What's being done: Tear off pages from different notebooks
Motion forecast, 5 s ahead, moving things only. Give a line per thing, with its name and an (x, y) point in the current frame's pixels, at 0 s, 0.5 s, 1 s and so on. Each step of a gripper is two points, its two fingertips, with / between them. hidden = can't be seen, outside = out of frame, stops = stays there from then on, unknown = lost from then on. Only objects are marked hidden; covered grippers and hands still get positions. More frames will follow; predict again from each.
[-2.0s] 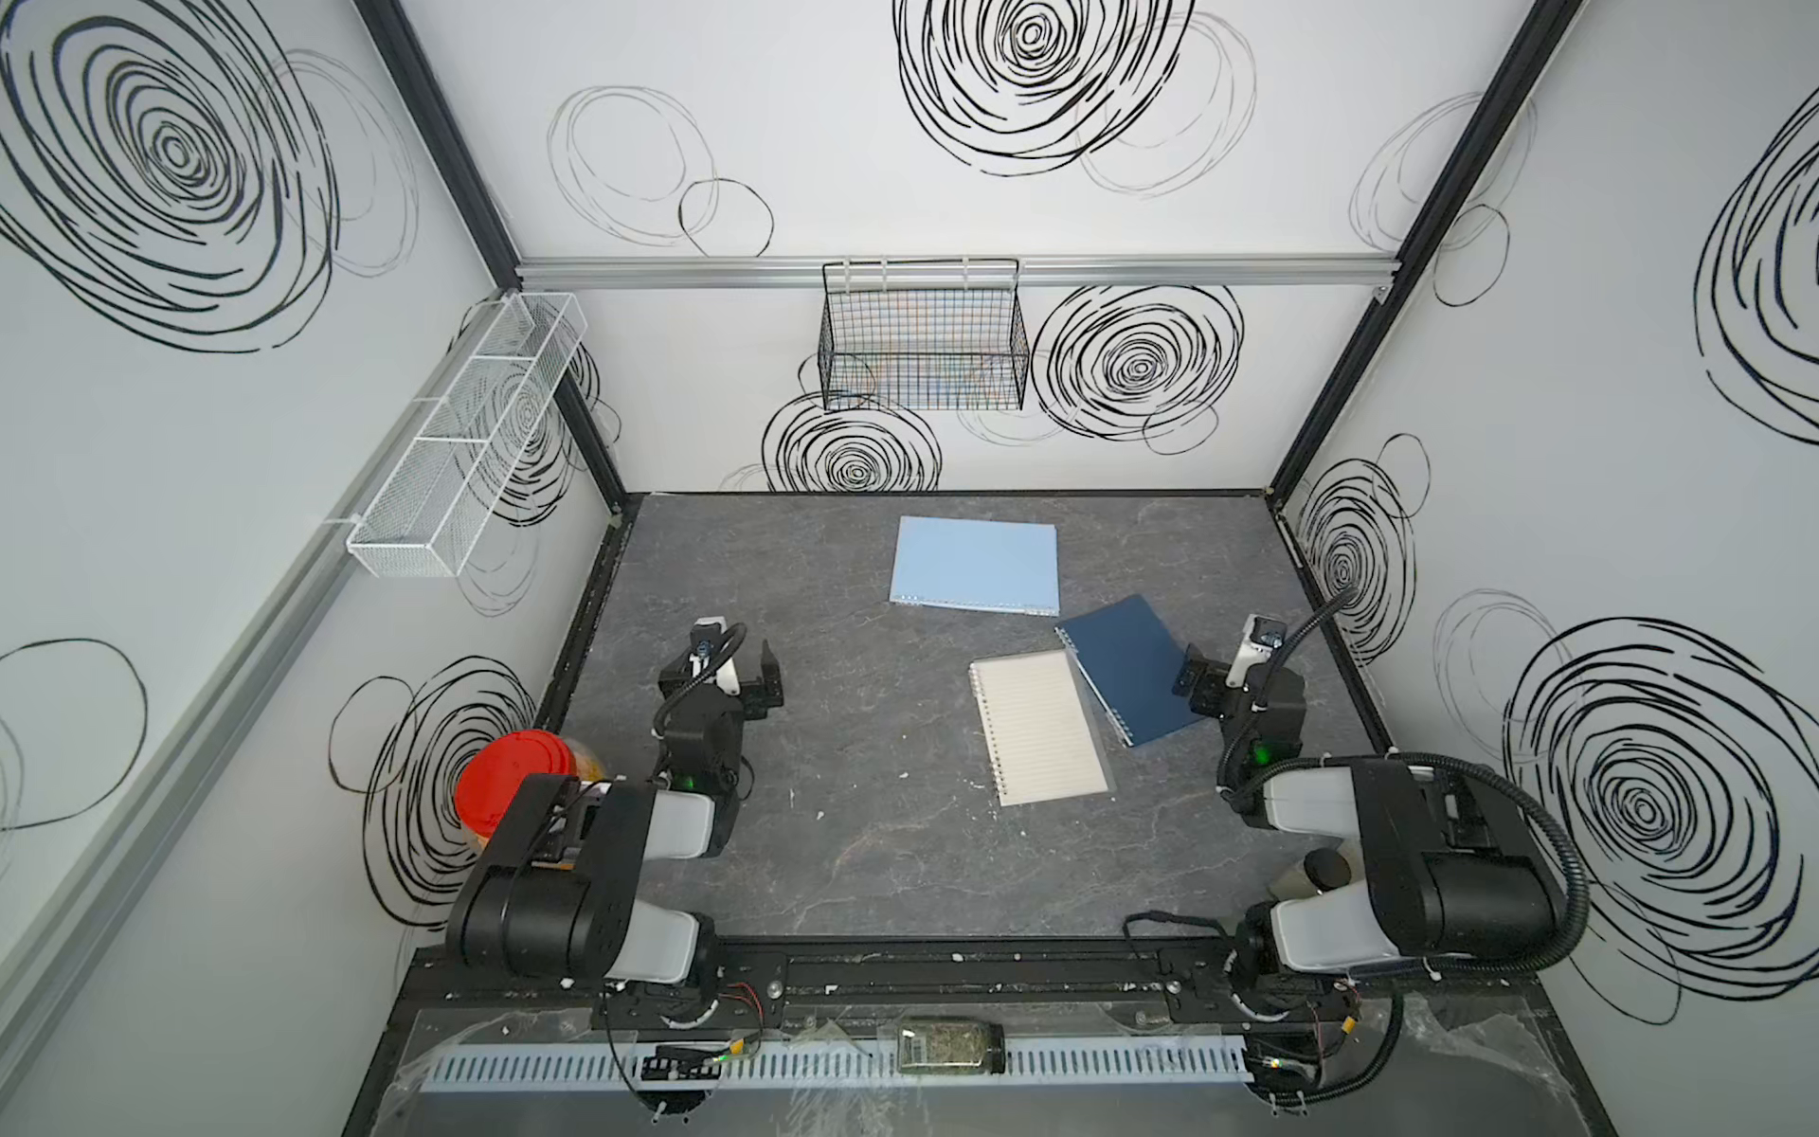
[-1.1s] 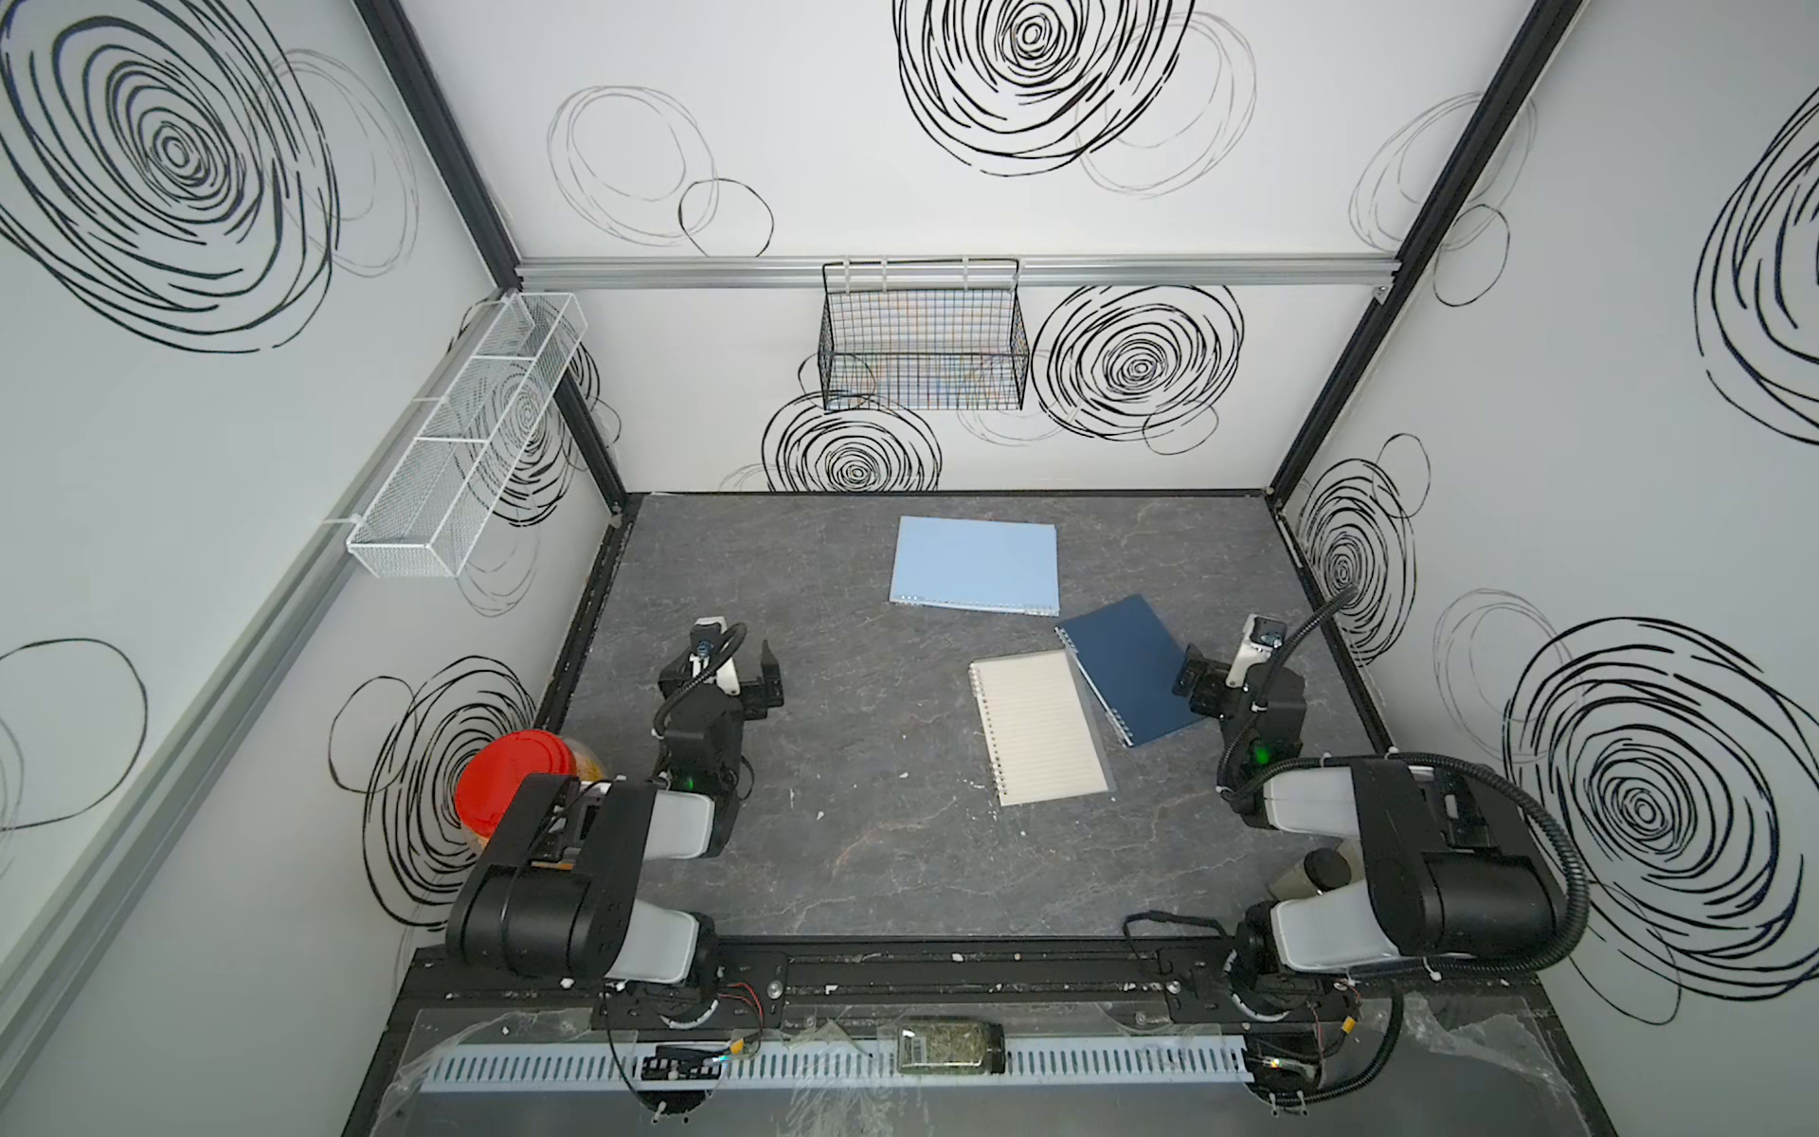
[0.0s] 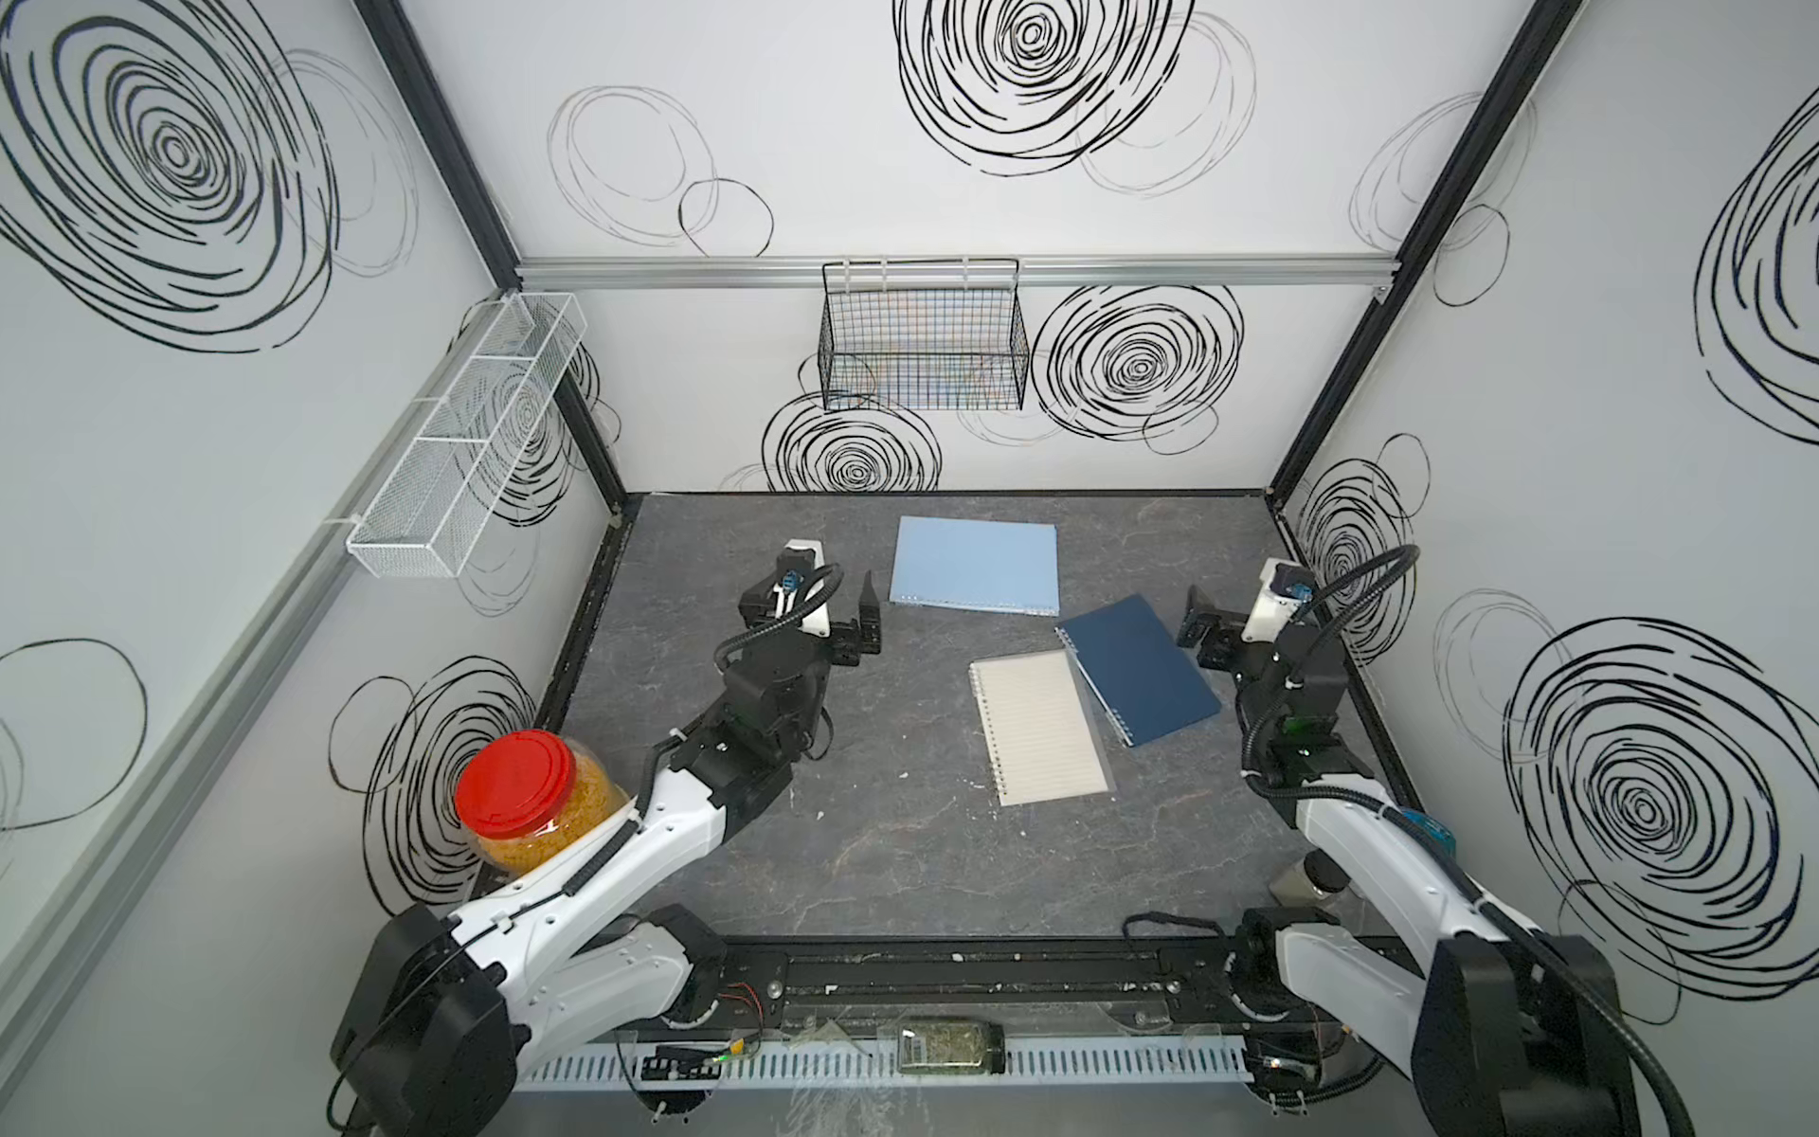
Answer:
cream spiral notebook with clear cover: (1037, 728) (1037, 728) (1037, 728) (1036, 727) (1020, 726) (972, 731) (972, 731) (972, 725) (972, 716) (964, 722) (933, 734)
cream notebook page: (1037, 728) (1037, 728) (1037, 728) (1036, 727) (1020, 726) (972, 731) stops
robot's left gripper: (782, 568)/(864, 573) (836, 589)/(912, 591) (850, 649)/(914, 642) (851, 657)/(910, 651) (860, 667)/(914, 663) (863, 708)/(913, 705) (899, 724)/(941, 722) (911, 721)/(950, 718) (900, 716)/(938, 707) (822, 653)/(869, 634) (779, 662)/(834, 645)
robot's right gripper: (1189, 588)/(1264, 600) (1093, 627)/(1155, 631) (1066, 682)/(1114, 694) (1061, 701)/(1101, 713) (1037, 705)/(1075, 715) (991, 705)/(1028, 714) (991, 705)/(1027, 714) (988, 687)/(1017, 695) (969, 686)/(992, 694) (893, 697)/(921, 699) (855, 730)/(894, 728)

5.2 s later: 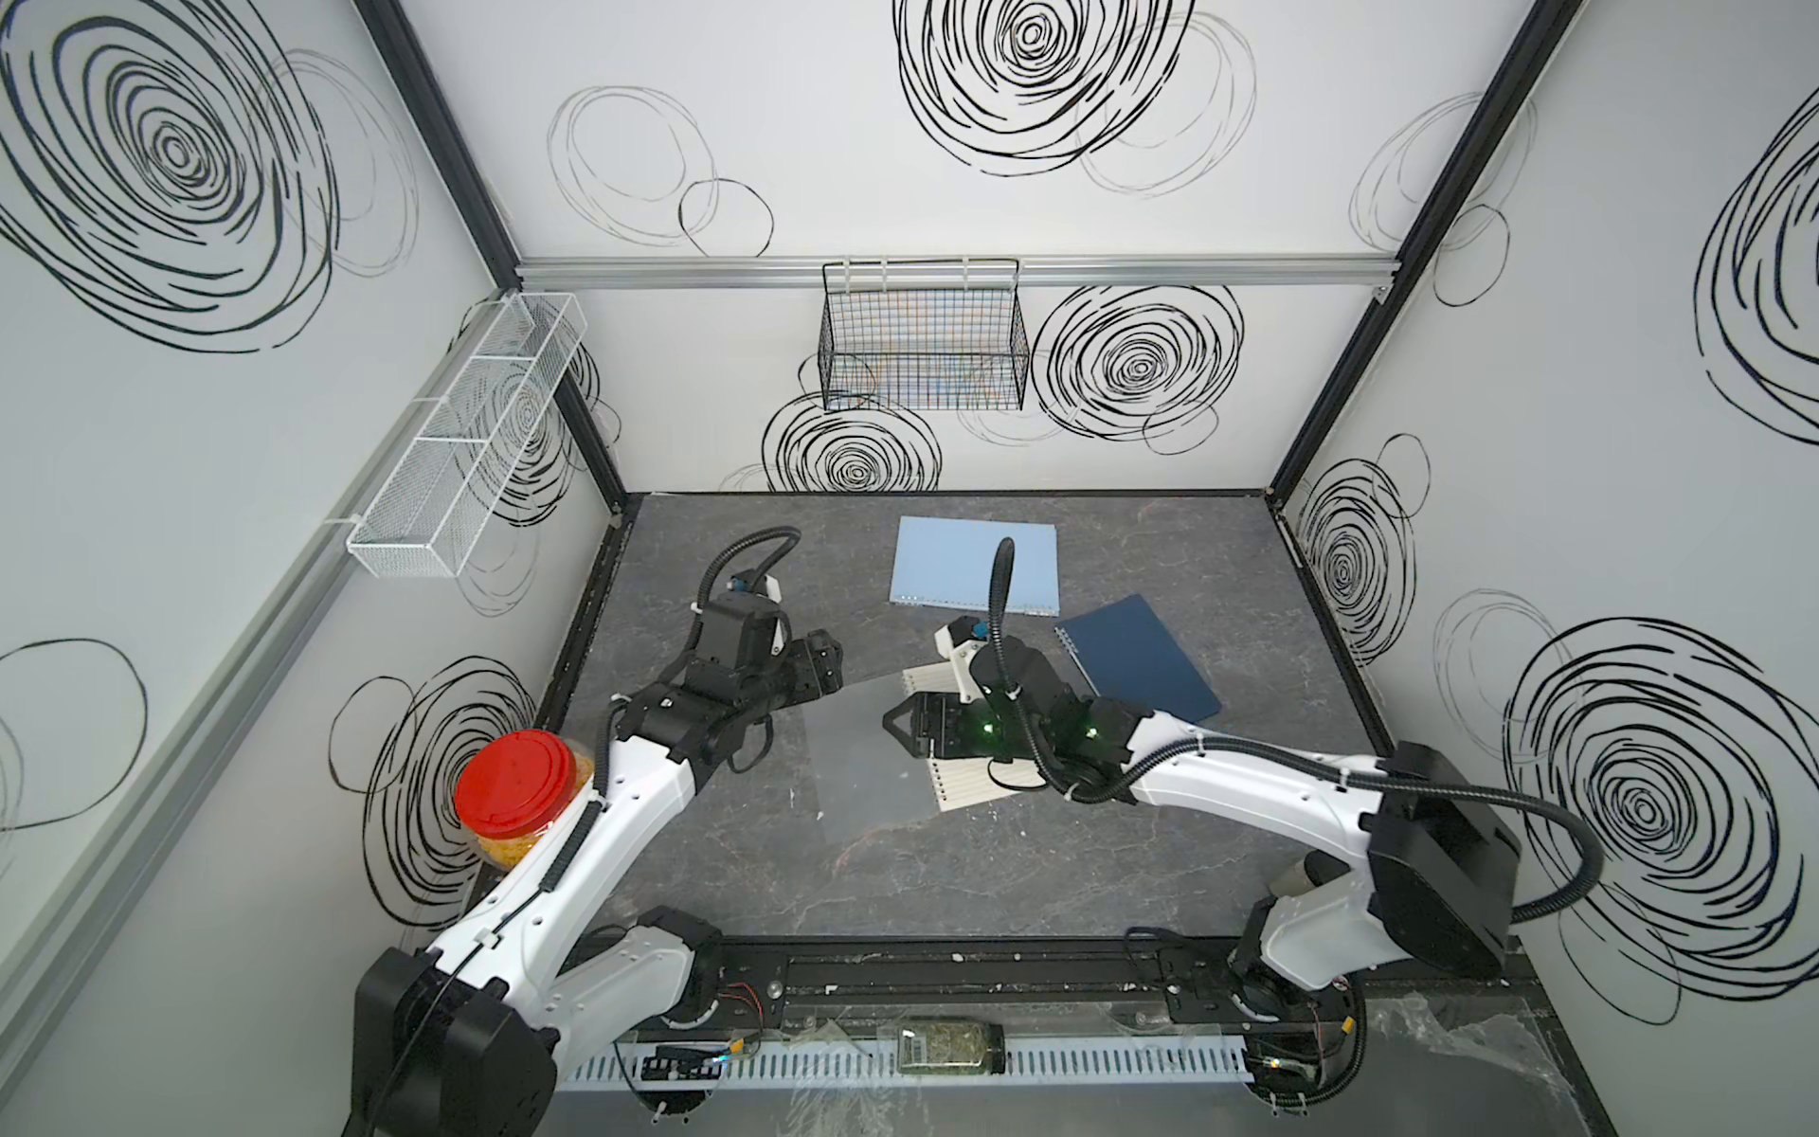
robot's left gripper: (784, 665)/(839, 650) (838, 679)/(892, 675) (871, 695)/(922, 693) (885, 674)/(935, 672) (892, 659)/(945, 668) (911, 686)/(972, 718) (948, 718)/(1000, 763) (953, 734)/(1002, 779) (956, 739)/(996, 771) (957, 738)/(975, 751) (966, 743)/(967, 744)
robot's right gripper: (886, 721)/(929, 721) (986, 737)/(1036, 744) (1033, 711)/(1080, 723) (1007, 726)/(1041, 732) (978, 734)/(1012, 739) (1037, 699)/(1075, 713) (1046, 707)/(1083, 726) (1035, 716)/(1072, 733) (1014, 732)/(1051, 748) (1011, 733)/(1048, 749) (1005, 734)/(1035, 746)

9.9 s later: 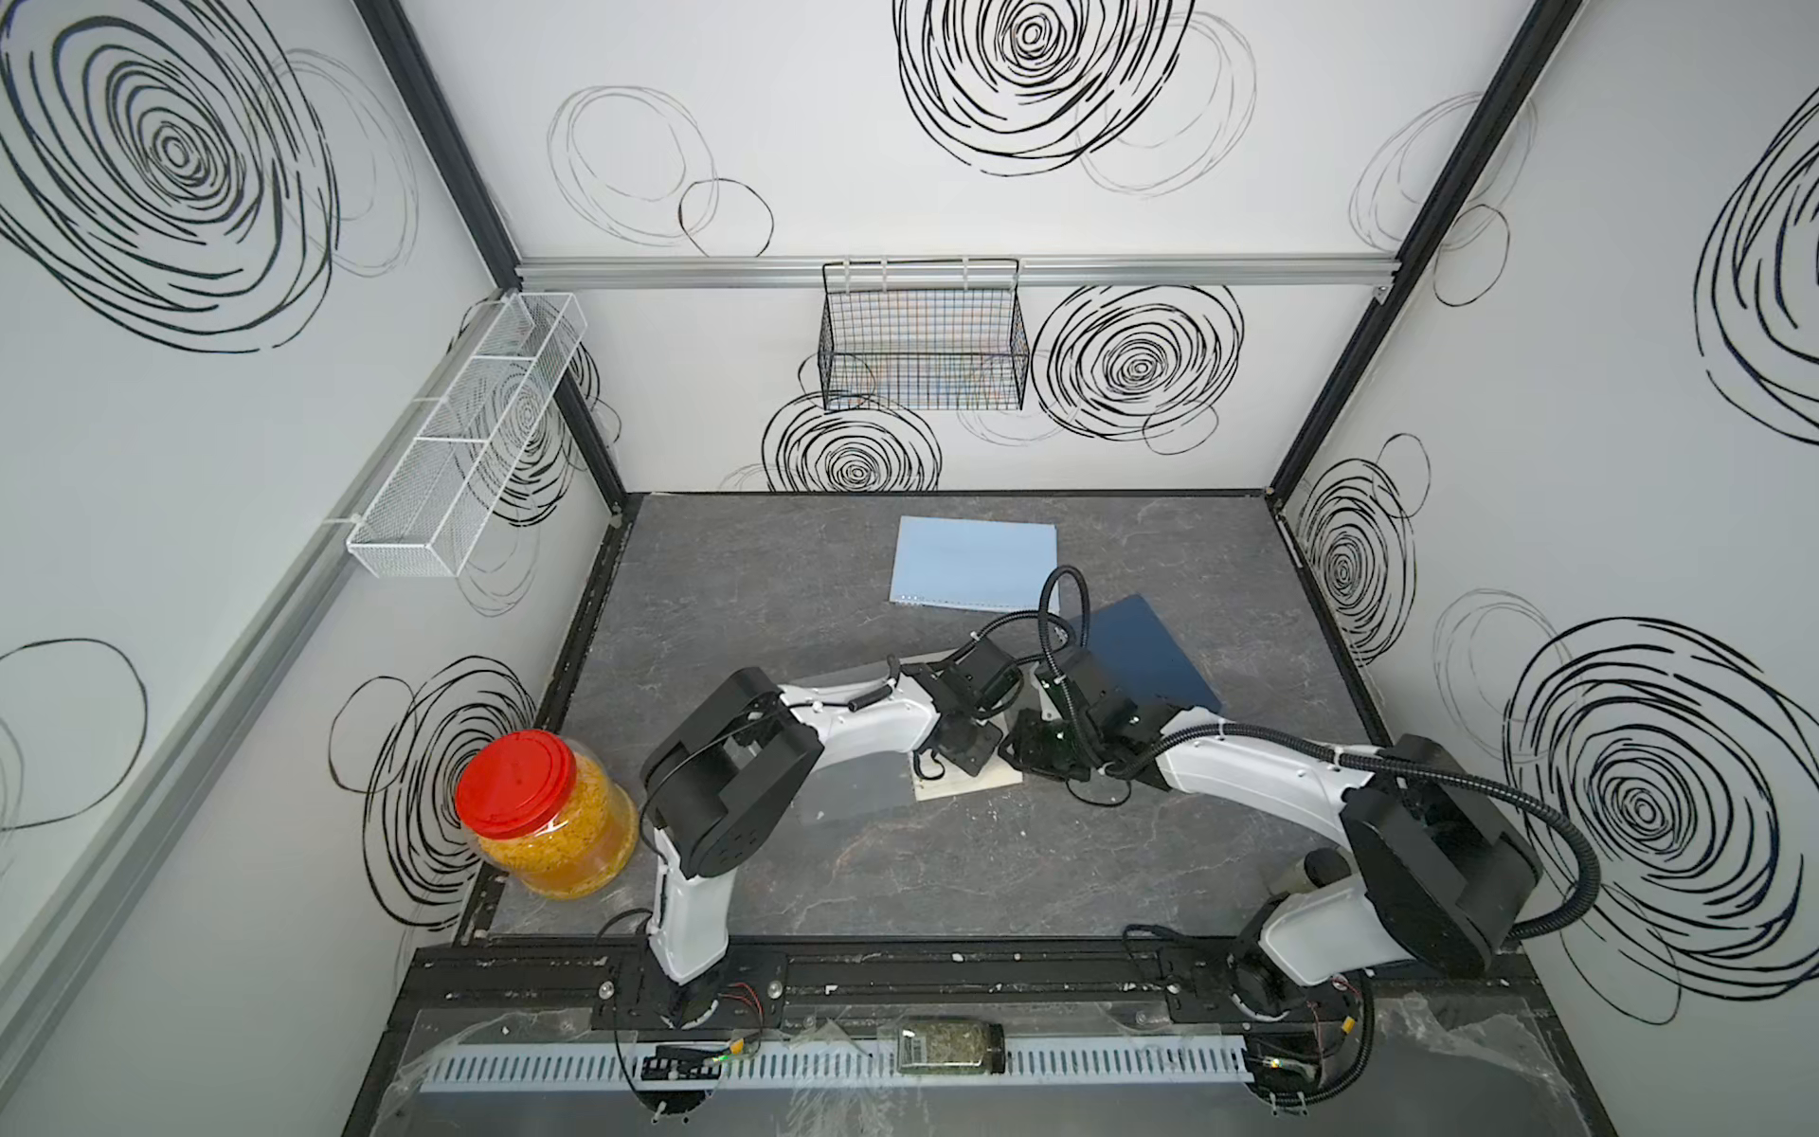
robot's left gripper: (967, 745)/(968, 746) (967, 745)/(968, 746) (967, 745)/(968, 746) (967, 745)/(968, 746) (967, 745)/(968, 746) (967, 745)/(968, 746) (968, 746)/(969, 746) (982, 750)/(982, 750) (982, 748)/(984, 750) (958, 730)/(984, 744) (913, 688)/(943, 695)

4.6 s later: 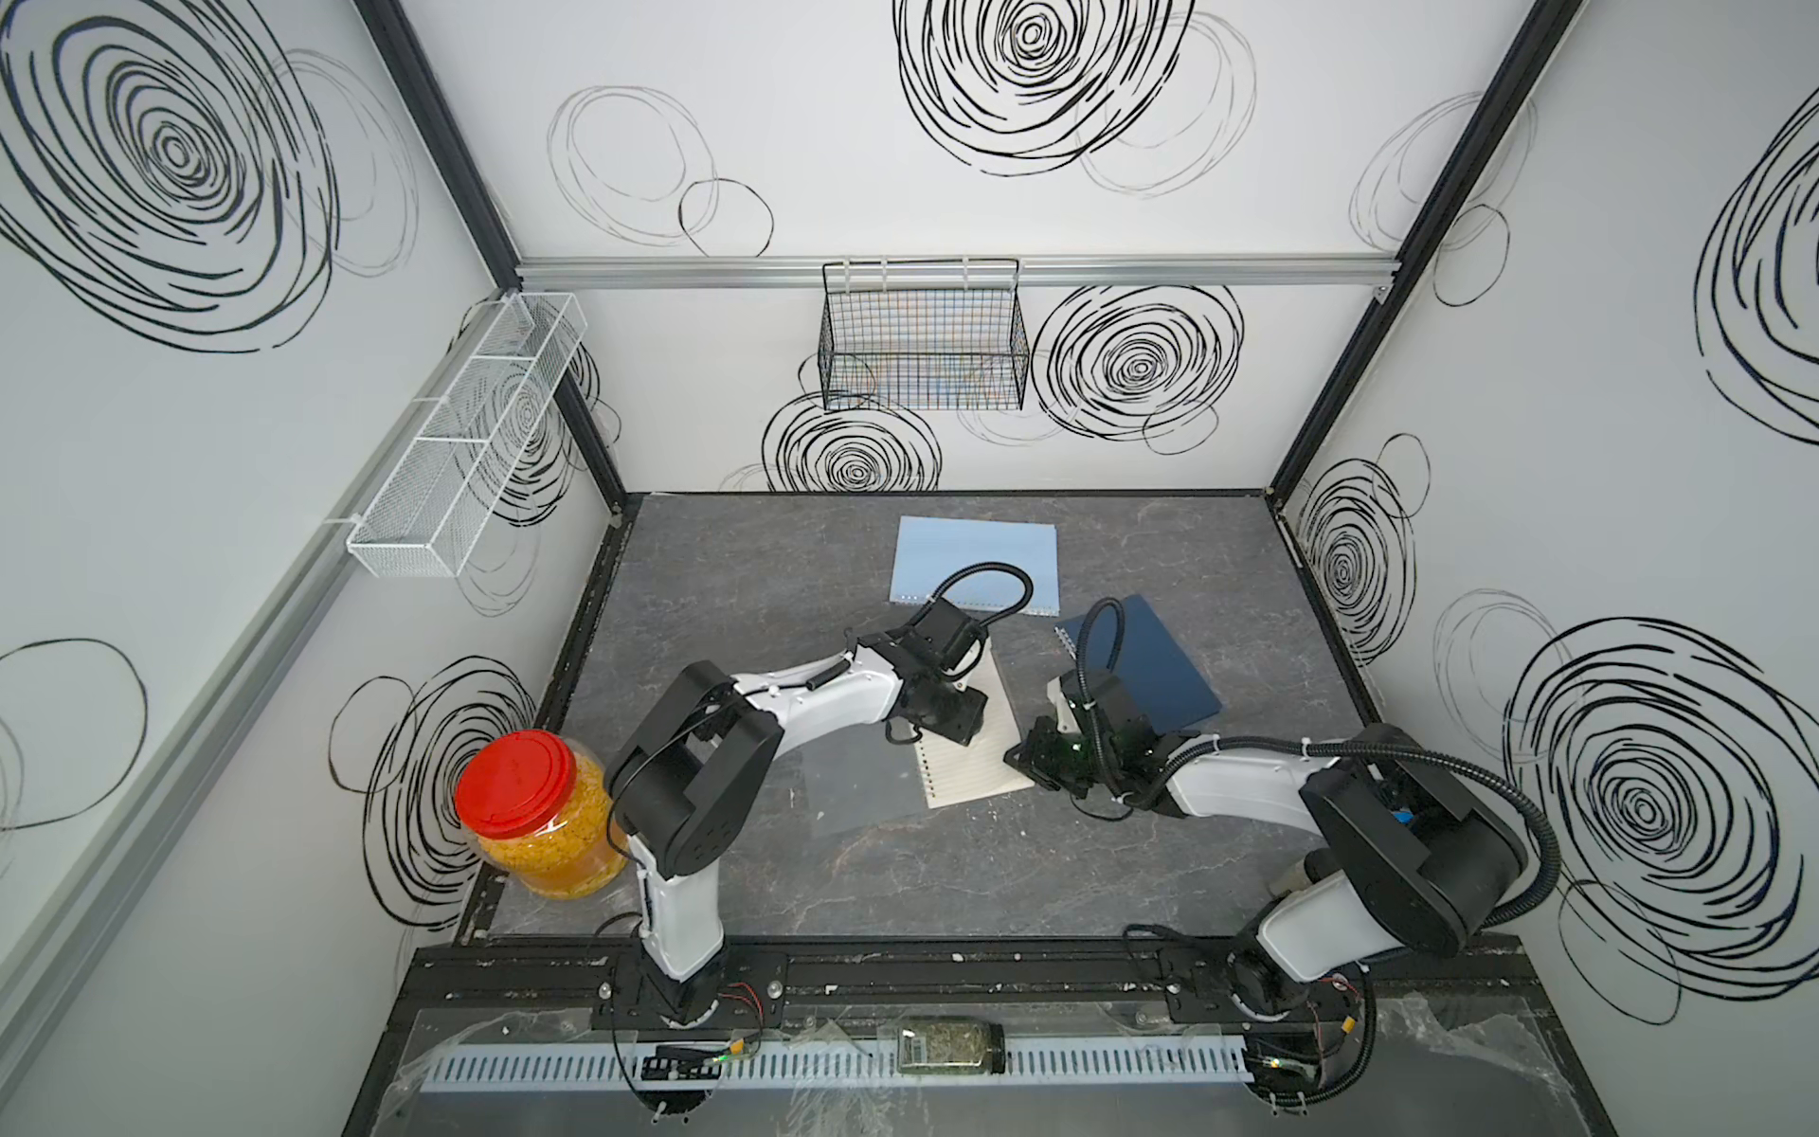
cream notebook page: (966, 725) (966, 726) (966, 727) (966, 728) (970, 726) (972, 723) (972, 720) (967, 717) (951, 723) (936, 725) (929, 713)
robot's left gripper: (953, 715)/(981, 727) (895, 693)/(925, 698) (868, 696)/(893, 700) (877, 695)/(891, 698) (888, 683)/(900, 687) (887, 684)/(893, 686) (888, 685)/(889, 685) (886, 681)/(887, 681) (879, 669)/(880, 669) (858, 673)/(859, 673) (855, 666)/(857, 666)
robot's right gripper: (1005, 758)/(1006, 760) (987, 750)/(1005, 762) (975, 732)/(1001, 747) (967, 706)/(994, 721) (962, 683)/(987, 693) (963, 662)/(978, 665) (972, 669)/(975, 669) (964, 666)/(966, 666) (889, 733)/(891, 731) (917, 692)/(920, 691) (907, 693)/(910, 691)

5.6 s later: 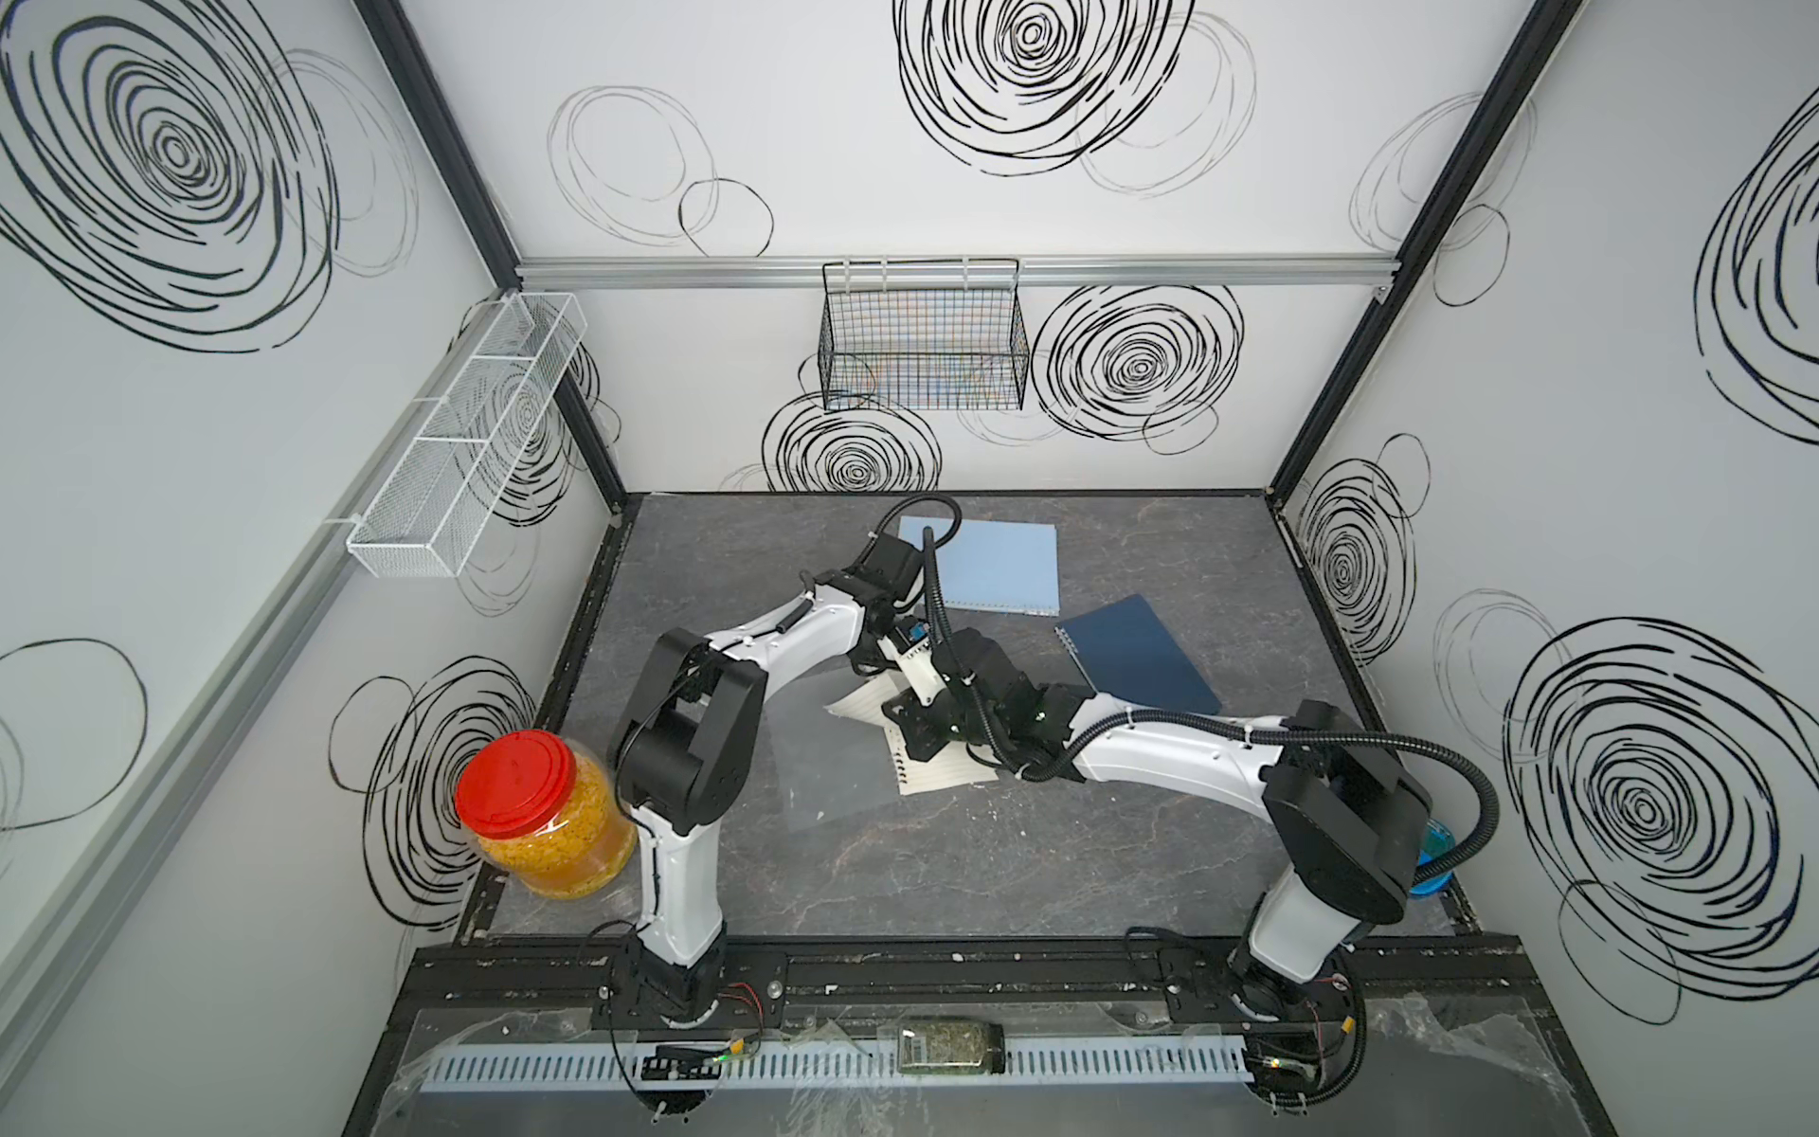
cream notebook page: (907, 711) (911, 719) (892, 736) (829, 824) (855, 779) (870, 721) (844, 643) (776, 588) (745, 602) (744, 623) (742, 628)
robot's left gripper: (908, 656)/(910, 657) (914, 689)/(915, 689) (920, 683)/(921, 683) (925, 680)/(926, 680) (914, 657)/(915, 657) (794, 540)/(803, 539) (743, 556)/(756, 553) (734, 577)/(747, 574) (740, 604)/(753, 601) (742, 623)/(766, 616) (742, 632)/(779, 622)
robot's right gripper: (883, 709)/(885, 708) (895, 731)/(898, 730) (869, 749)/(871, 747) (789, 842)/(790, 838) (844, 732)/(846, 730) (881, 688)/(883, 686) (837, 589)/(839, 589) (775, 544)/(777, 544) (758, 554)/(760, 555) (760, 560)/(773, 567) (773, 571)/(807, 577)

